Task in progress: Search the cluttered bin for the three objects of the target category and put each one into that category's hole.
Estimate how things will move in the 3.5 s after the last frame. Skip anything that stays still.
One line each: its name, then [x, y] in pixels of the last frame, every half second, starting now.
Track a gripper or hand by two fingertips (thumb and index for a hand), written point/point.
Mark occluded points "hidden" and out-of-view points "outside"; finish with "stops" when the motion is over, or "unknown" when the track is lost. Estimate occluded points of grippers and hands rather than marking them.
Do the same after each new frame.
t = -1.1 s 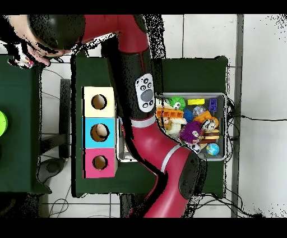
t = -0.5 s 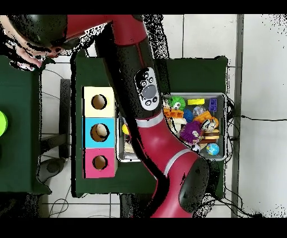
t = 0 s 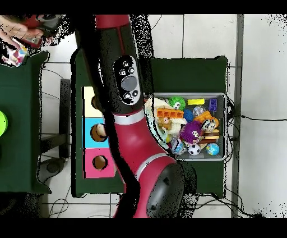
white cloth with colorful spots: [17, 53] [16, 43] [25, 40] [19, 38] [31, 30] [23, 31] [21, 35] [16, 33]
human hand: [42, 33]/[20, 47] [42, 20]/[21, 35] [47, 22]/[23, 26] [36, 18]/[13, 26] outside outside [45, 16]/[26, 20] [42, 17]/[25, 22]
gripper: [38, 35]/[38, 35] [37, 25]/[37, 25] [46, 20]/[46, 20] [38, 22]/[38, 22] [51, 17]/[51, 17] [45, 17]/[45, 17] [42, 22]/[42, 22] [37, 21]/[37, 21]

